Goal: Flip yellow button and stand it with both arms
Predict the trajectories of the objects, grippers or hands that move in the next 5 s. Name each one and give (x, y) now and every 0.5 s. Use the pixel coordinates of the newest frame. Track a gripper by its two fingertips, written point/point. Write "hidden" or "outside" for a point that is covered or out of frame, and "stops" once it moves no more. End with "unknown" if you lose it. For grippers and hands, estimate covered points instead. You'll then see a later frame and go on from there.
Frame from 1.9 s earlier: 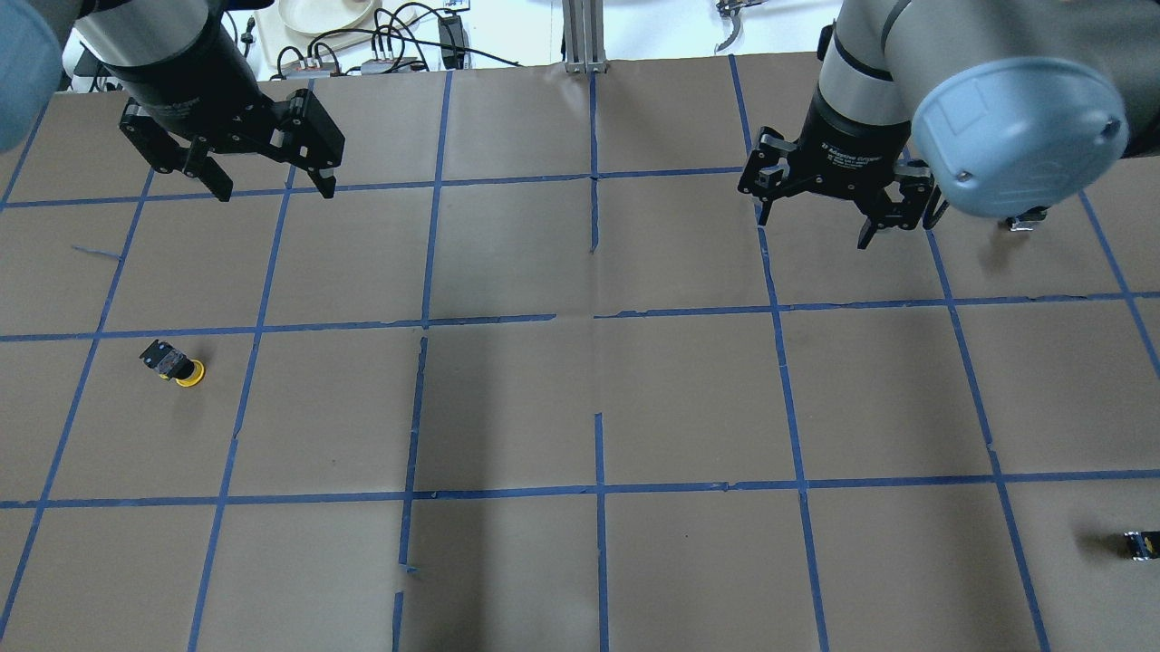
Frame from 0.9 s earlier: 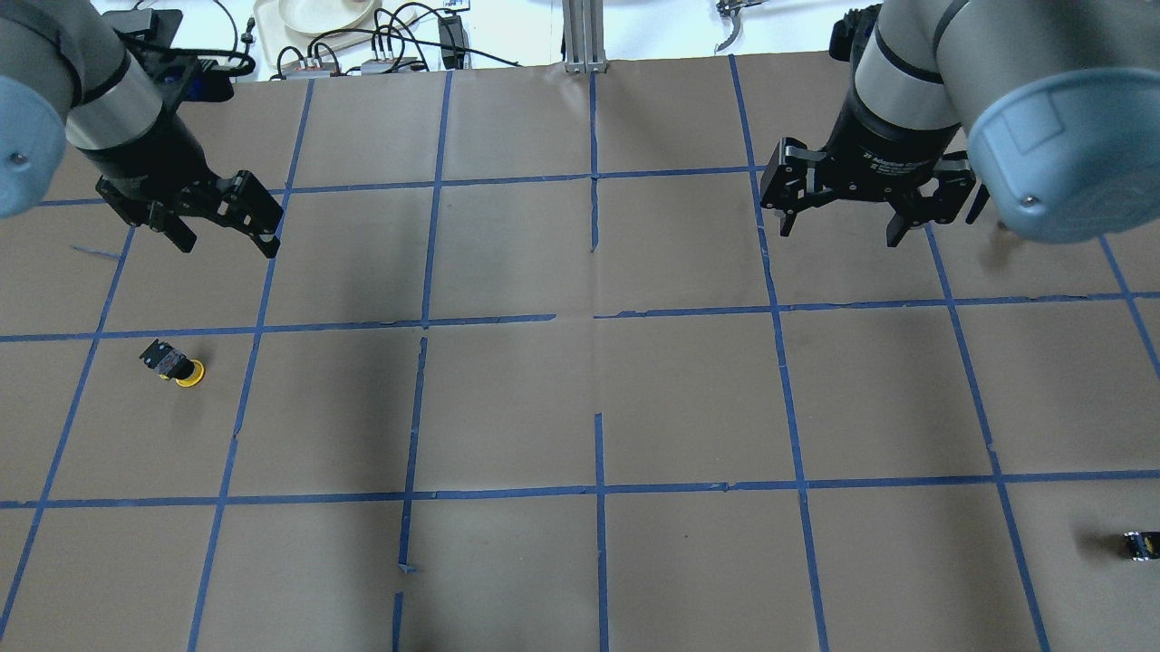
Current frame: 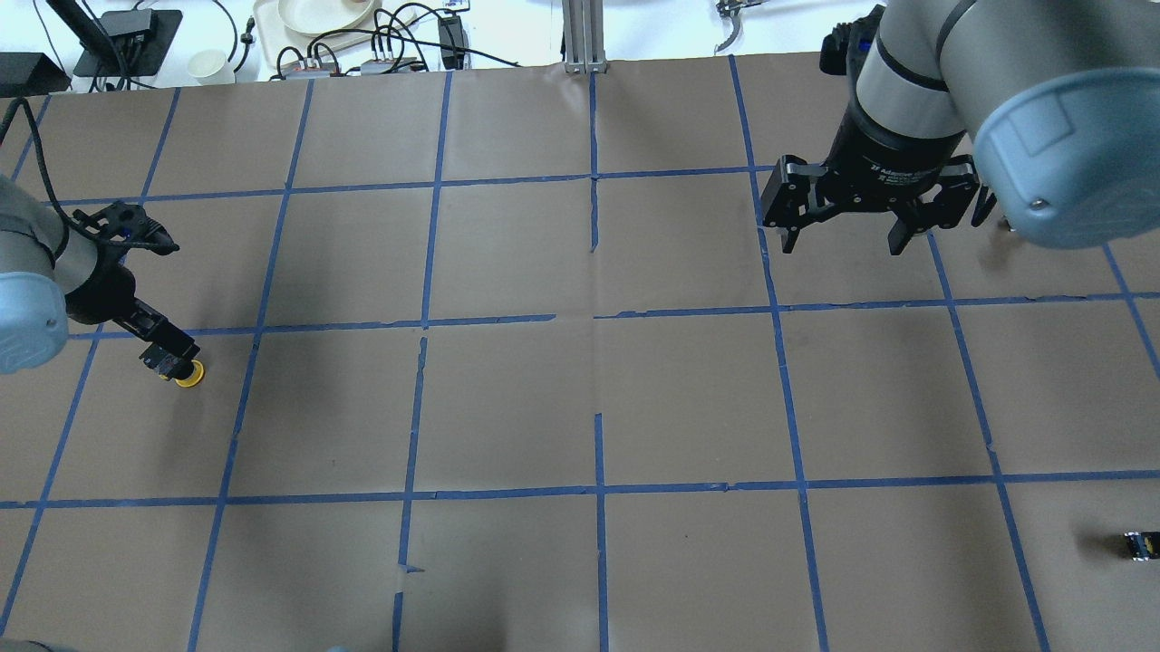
yellow push button: (174, 364) (174, 364) (174, 364) (202, 343) (293, 308) (404, 253) (514, 196) (588, 150) (605, 131) stops
robot's left gripper: (134, 322)/(184, 351) (128, 337)/(170, 370) (148, 349)/(173, 375) (177, 331)/(189, 343) (267, 298)/(277, 304) (412, 267)/(424, 264) (516, 207)/(524, 190) (581, 156)/(583, 128) (595, 142)/(593, 111) stops
robot's right gripper: (790, 245)/(888, 247) (790, 246)/(888, 247) (788, 246)/(887, 247) (787, 244)/(885, 246) (785, 248)/(882, 251) (804, 227)/(898, 245) (794, 177)/(874, 231) (747, 92)/(806, 183) (702, 34)/(742, 149) (647, 23)/(681, 145) (638, 66)/(676, 180)

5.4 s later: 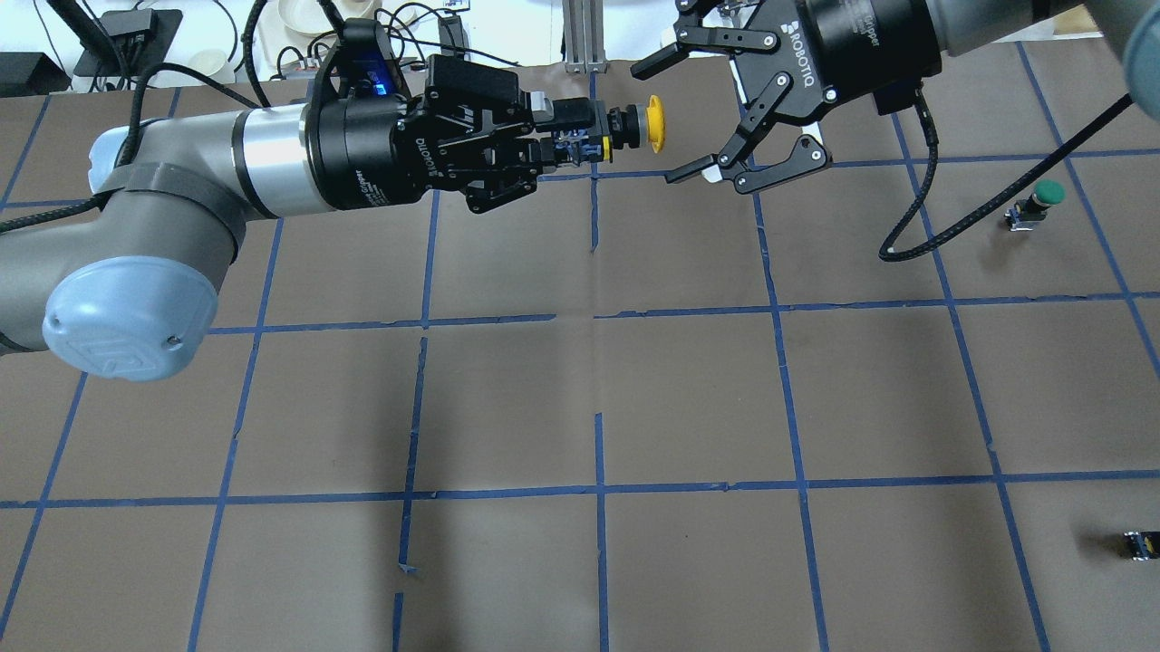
yellow push button: (607, 130) (607, 129) (608, 121) (646, 115) (782, 173) (913, 247) (989, 265) (1065, 284) (1096, 289) (1112, 286) (1094, 312)
robot's left gripper: (595, 144)/(594, 114) (595, 144)/(594, 114) (595, 149)/(593, 112) (568, 194)/(573, 113) (522, 251)/(554, 193) (429, 260)/(488, 231) (281, 216)/(365, 214) (237, 194)/(332, 194) (240, 186)/(333, 183) stops
robot's right gripper: (635, 75)/(669, 179) (631, 100)/(649, 158) (629, 98)/(645, 150) (669, 88)/(684, 138) (798, 133)/(817, 174) (913, 217)/(945, 239) (1011, 240)/(1043, 254) (1063, 256)/(1094, 265) (1093, 264)/(1121, 268) (1105, 262)/(1135, 262) (1092, 280)/(1123, 271)

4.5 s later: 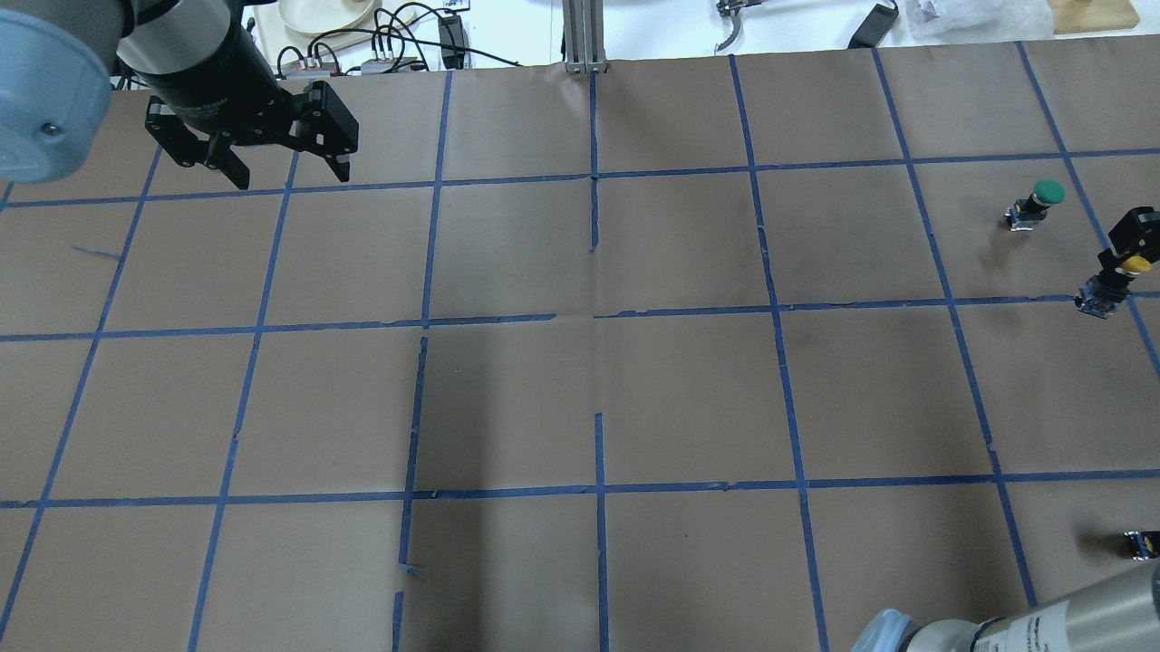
yellow push button: (1113, 286) (1092, 315) (1083, 331) (1082, 340) (1080, 349) stops
robot's right gripper: (1105, 262)/(1135, 261) (1090, 283)/(1120, 274) (1072, 311)/(1099, 299) (1074, 322)/(1100, 308) (1069, 329)/(1100, 313) (1070, 330)/(1126, 302) (1091, 289)/(1155, 265) (1086, 264)/(1152, 245) (990, 190)/(1075, 186) (937, 173)/(1040, 174) (891, 220)/(995, 220)

